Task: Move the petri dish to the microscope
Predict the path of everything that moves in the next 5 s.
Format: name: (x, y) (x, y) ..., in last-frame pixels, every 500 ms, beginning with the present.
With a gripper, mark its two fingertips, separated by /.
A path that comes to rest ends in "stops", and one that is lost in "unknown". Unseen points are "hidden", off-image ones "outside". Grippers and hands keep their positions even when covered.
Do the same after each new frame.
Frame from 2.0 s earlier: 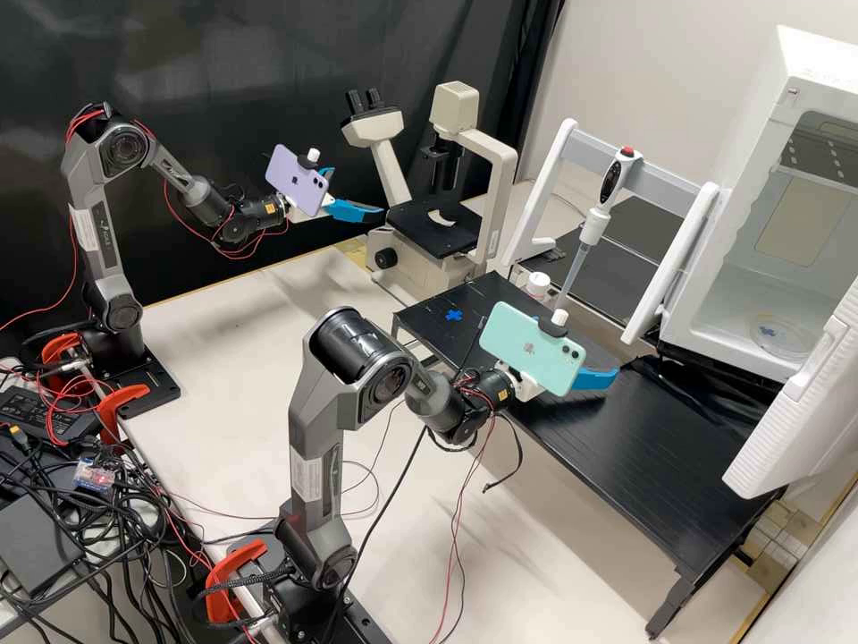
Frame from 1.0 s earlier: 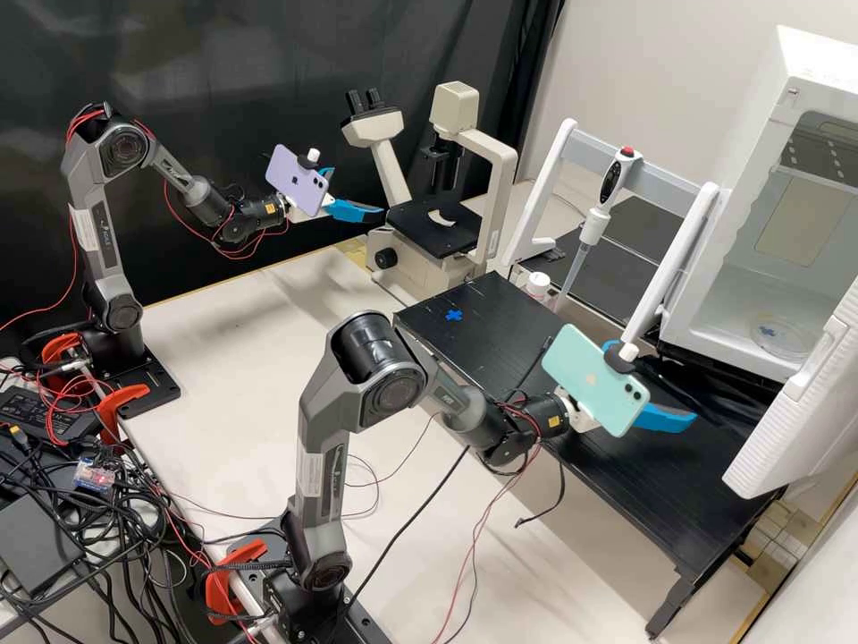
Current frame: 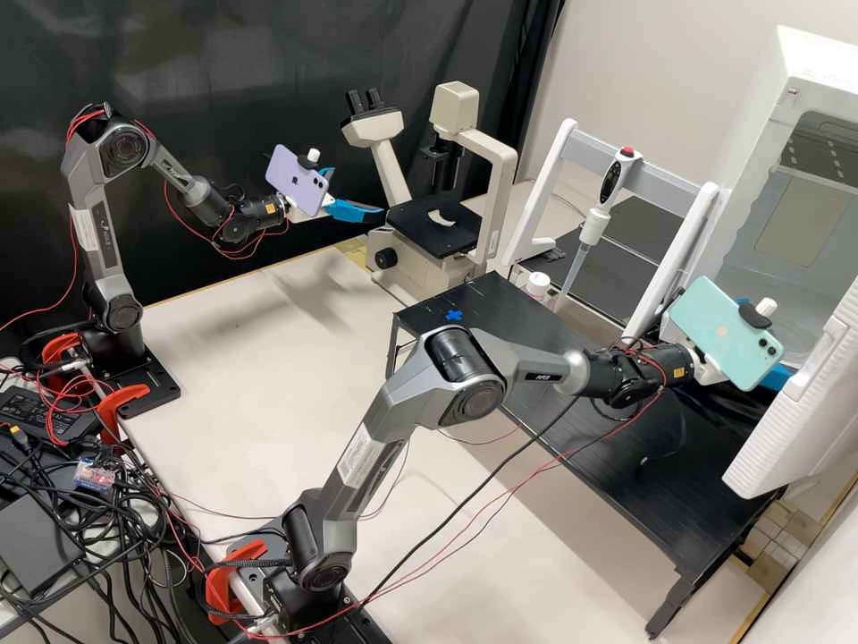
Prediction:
clear petri dish: (779, 337) (779, 337) (779, 337) (779, 337) (779, 337) (779, 336) (775, 333) (765, 340) (744, 356) (685, 322) (563, 258)
robot's right gripper: (824, 385)/(752, 308) (834, 375)/(758, 309) (833, 366)/(755, 305) (810, 348)/(763, 312) (804, 349)/(757, 313) (803, 350)/(757, 314) (796, 356)/(750, 319) (790, 366)/(744, 327) (780, 390)/(735, 344) (729, 353)/(678, 307) (591, 267)/(536, 240)

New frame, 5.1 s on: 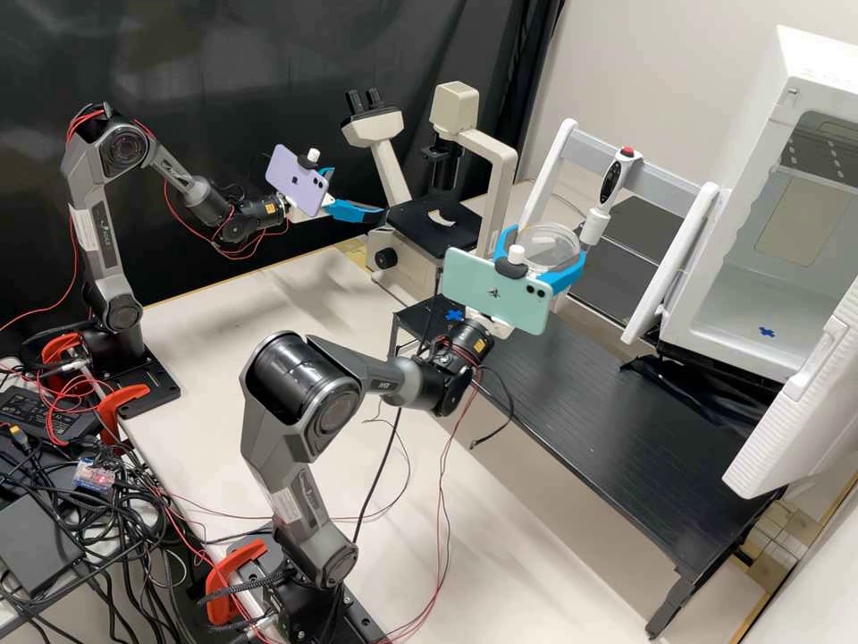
clear petri dish: (547, 250) (477, 220) (431, 211) (421, 212) (424, 210) (430, 206) (436, 210) stops
robot's right gripper: (582, 261)/(528, 236) (505, 212)/(451, 201) (458, 212)/(408, 205) (452, 209)/(405, 203) (450, 212)/(404, 207) (455, 210)/(410, 205) (462, 212)/(418, 206) (463, 212)/(419, 207) (462, 211)/(418, 209) (471, 215)/(399, 208) (470, 220)/(398, 210)

